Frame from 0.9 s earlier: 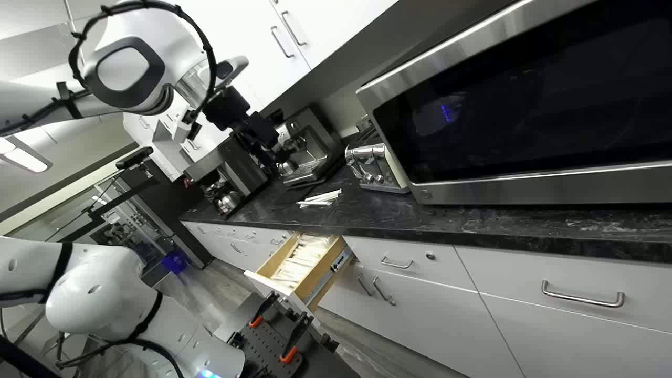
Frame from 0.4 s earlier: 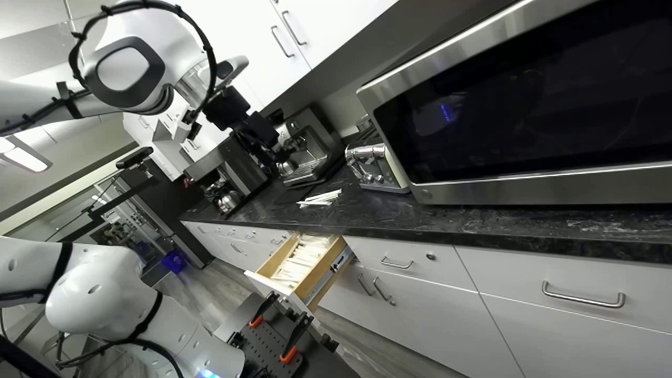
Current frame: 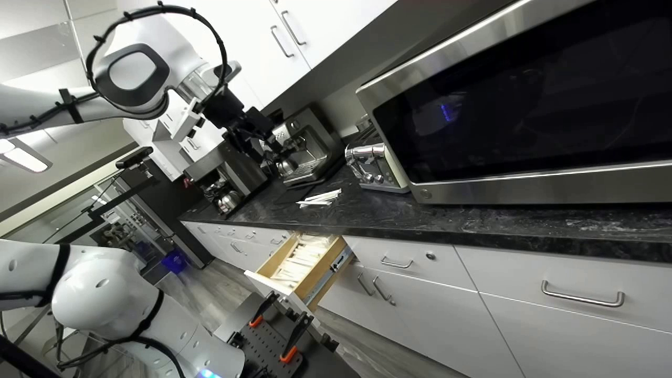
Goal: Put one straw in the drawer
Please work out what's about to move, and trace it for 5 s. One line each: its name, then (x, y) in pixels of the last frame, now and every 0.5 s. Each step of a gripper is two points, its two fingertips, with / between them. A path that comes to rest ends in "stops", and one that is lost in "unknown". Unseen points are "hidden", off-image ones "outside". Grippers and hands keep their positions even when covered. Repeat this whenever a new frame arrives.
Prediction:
gripper: (281, 151)/(263, 161) (263, 156)/(244, 171) (264, 153)/(244, 170) (270, 153)/(254, 172) (287, 167)/(273, 184) (288, 168)/(275, 185) (301, 183)/(290, 199) (306, 191)/(298, 202) (312, 196)/(304, 205) (316, 199)/(309, 207) (315, 201)/(313, 202)

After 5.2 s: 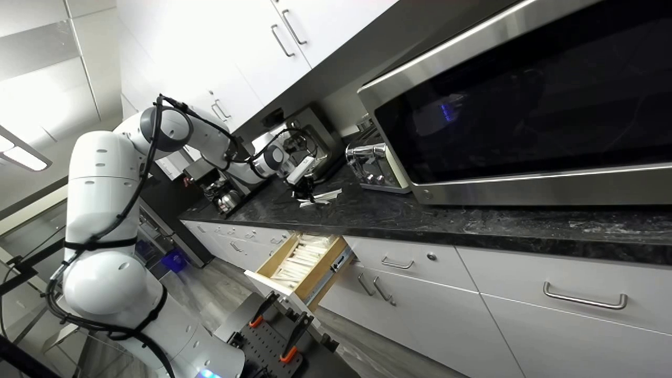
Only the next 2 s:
white wrapped straw: (313, 202) (302, 198) (301, 218) (301, 241) (301, 260)
gripper: (314, 201)/(314, 201) (304, 197)/(303, 197) (278, 210)/(277, 210) (260, 218)/(258, 220) (262, 209)/(252, 223)

